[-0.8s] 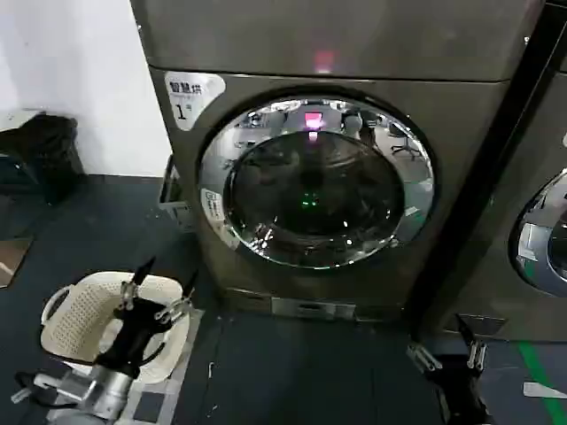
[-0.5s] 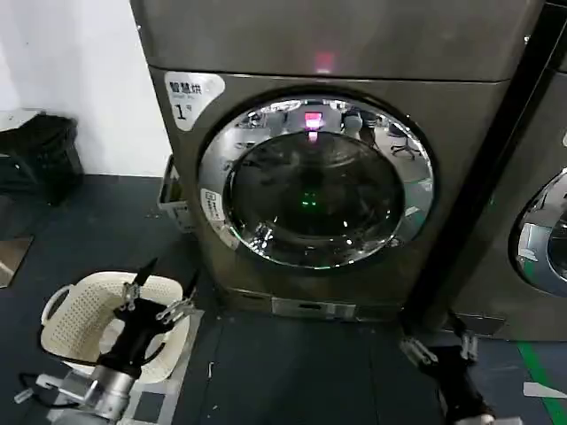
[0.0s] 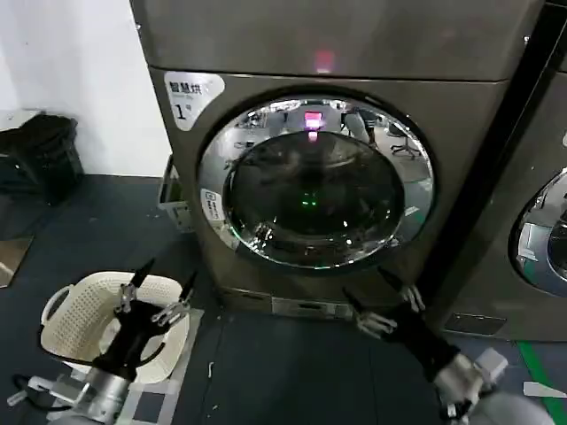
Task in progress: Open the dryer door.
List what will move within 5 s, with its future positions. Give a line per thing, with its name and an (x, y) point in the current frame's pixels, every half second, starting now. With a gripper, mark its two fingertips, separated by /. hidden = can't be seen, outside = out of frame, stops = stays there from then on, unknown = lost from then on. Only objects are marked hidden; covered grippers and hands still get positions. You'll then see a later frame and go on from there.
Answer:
round glass dryer door: (316, 182) (316, 182) (316, 182) (316, 182) (316, 182) (316, 183) (314, 187) (313, 191) (311, 200) (311, 221) (318, 245)
left gripper: (154, 259)/(196, 272) (154, 260)/(196, 274) (157, 262)/(199, 277) (159, 264)/(202, 280) (162, 266)/(204, 282) (161, 267)/(203, 283) (144, 266)/(184, 282) (128, 265)/(165, 281) (111, 256)/(147, 270) (115, 234)/(147, 246) (165, 223)/(192, 240)
right gripper: (342, 287)/(378, 267) (291, 275)/(326, 247) (252, 266)/(284, 235) (234, 253)/(265, 224) (218, 241)/(248, 214) (207, 237)/(235, 211) (205, 250)/(230, 220) (203, 263)/(225, 230) (206, 288)/(222, 247) (224, 331)/(231, 281) (283, 360)/(286, 308)

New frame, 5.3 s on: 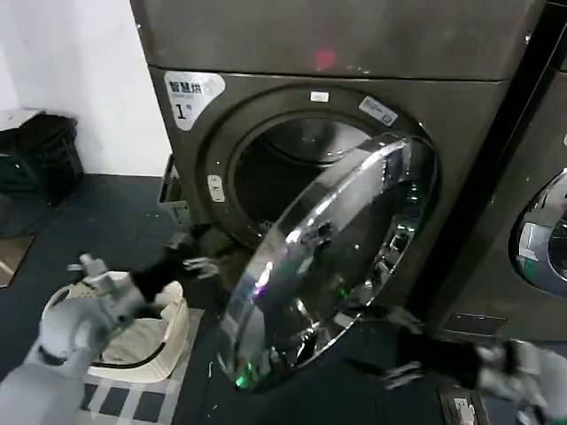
round glass dryer door: (327, 260) (388, 284) (449, 309) (506, 301) (531, 286) (536, 277) (538, 267) (538, 260) stops
left gripper: (211, 225)/(235, 251) (285, 252)/(307, 289) (358, 279)/(379, 328) (416, 296)/(434, 349) (455, 282)/(479, 330) (476, 267)/(504, 311) (475, 245)/(502, 288) (417, 216)/(438, 261) (316, 235)/(327, 280) (214, 255)/(216, 299) (136, 268)/(126, 311)

